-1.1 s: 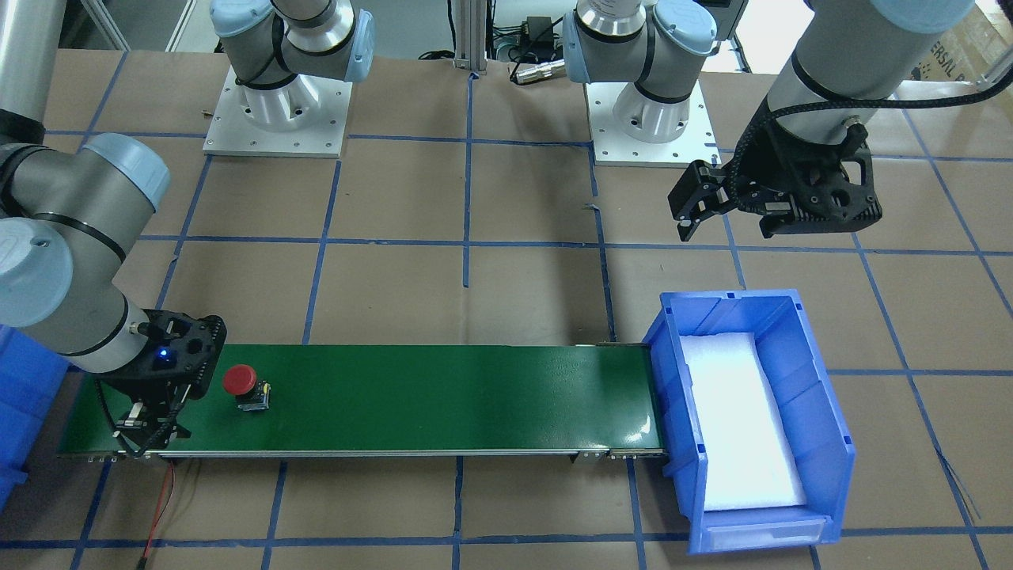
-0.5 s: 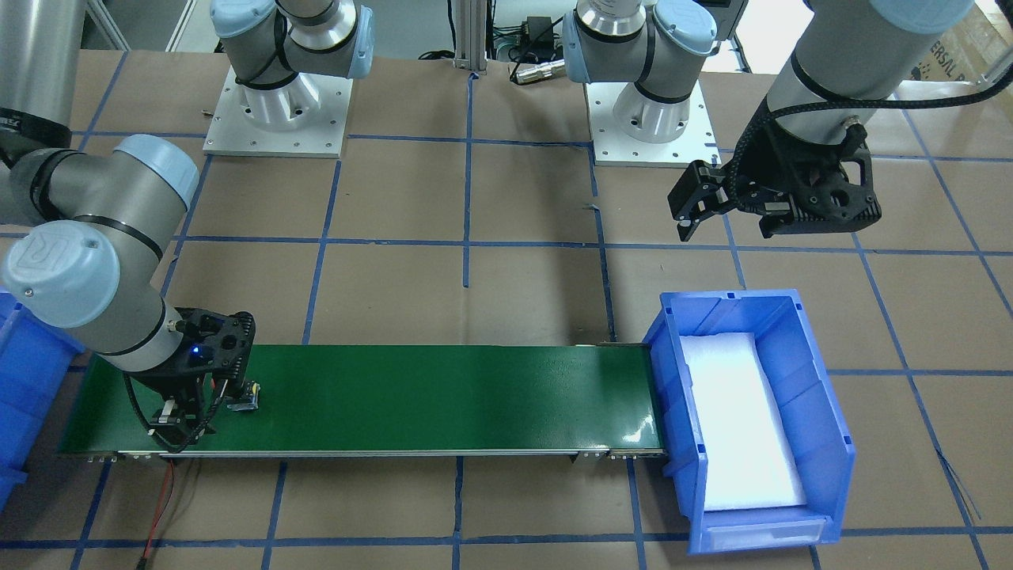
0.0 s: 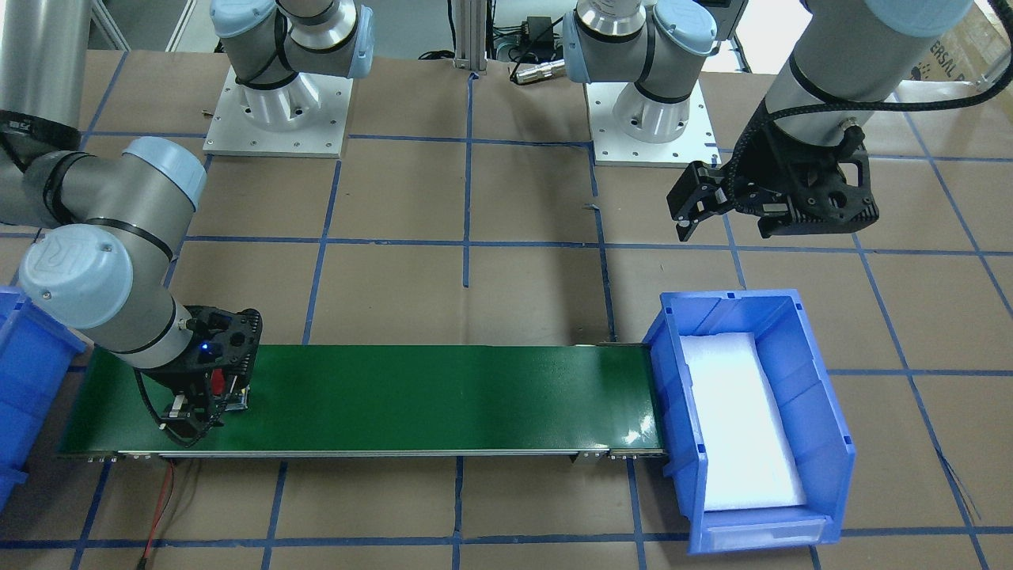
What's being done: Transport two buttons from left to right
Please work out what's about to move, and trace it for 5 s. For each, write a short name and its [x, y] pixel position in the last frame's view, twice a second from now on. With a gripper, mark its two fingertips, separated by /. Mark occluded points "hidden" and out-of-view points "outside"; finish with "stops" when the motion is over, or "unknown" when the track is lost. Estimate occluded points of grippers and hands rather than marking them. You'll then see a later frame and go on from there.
red push button: [226, 388] [208, 391] [192, 394] hidden hidden hidden hidden hidden hidden hidden hidden
robot's right gripper: [234, 357]/[218, 419] [222, 375]/[214, 407] [184, 388]/[174, 414] [3, 376]/outside outside outside outside outside outside [111, 246]/[33, 311] [245, 247]/[153, 285]

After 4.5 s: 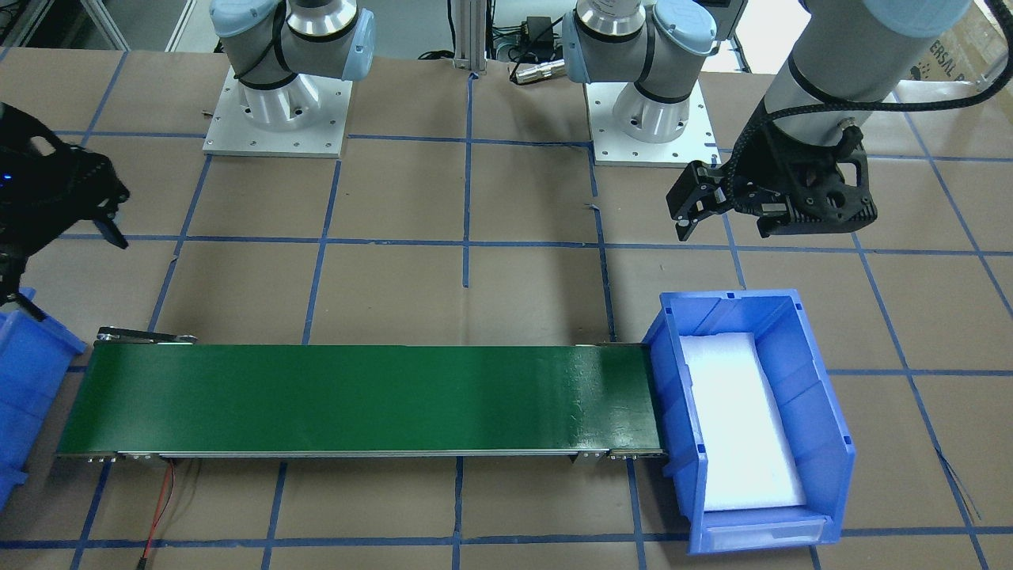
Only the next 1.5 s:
robot's right gripper: [123, 246]/[43, 310] [252, 247]/[159, 282] [307, 236]/[219, 240] [304, 226]/[218, 224]

